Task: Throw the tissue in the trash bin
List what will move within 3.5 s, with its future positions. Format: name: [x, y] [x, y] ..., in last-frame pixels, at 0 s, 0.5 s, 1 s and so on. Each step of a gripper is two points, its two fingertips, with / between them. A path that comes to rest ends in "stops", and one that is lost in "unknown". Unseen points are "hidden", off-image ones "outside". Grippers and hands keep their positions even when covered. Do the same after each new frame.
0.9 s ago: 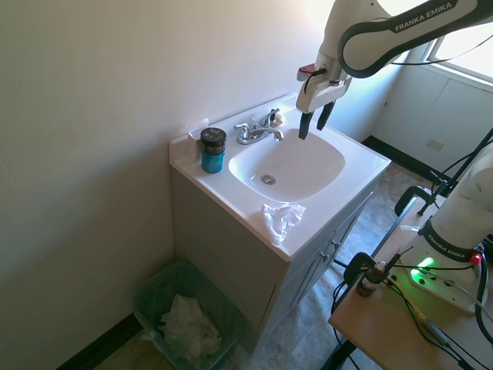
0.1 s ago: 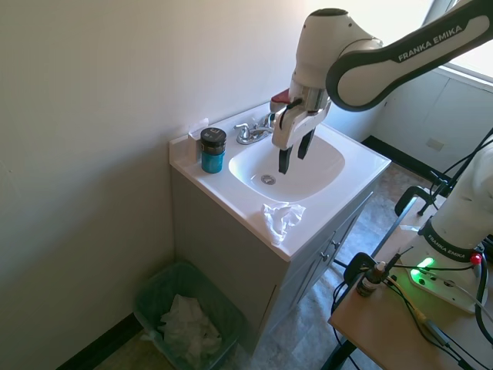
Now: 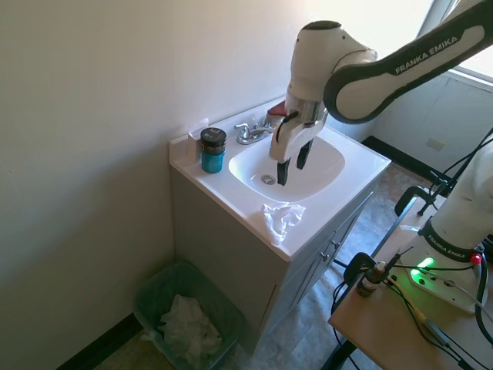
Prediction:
crumpled white tissue: [281, 220] [281, 220] [280, 220] [280, 217] [277, 214] [264, 207] [220, 227] [205, 248]
gripper: [300, 164]/[284, 179] [293, 200]/[278, 218] [287, 211]/[271, 228] [284, 211]/[272, 223] [280, 211]/[275, 216] [263, 201]/[262, 202] [221, 218]/[221, 218] [204, 244]/[204, 244]

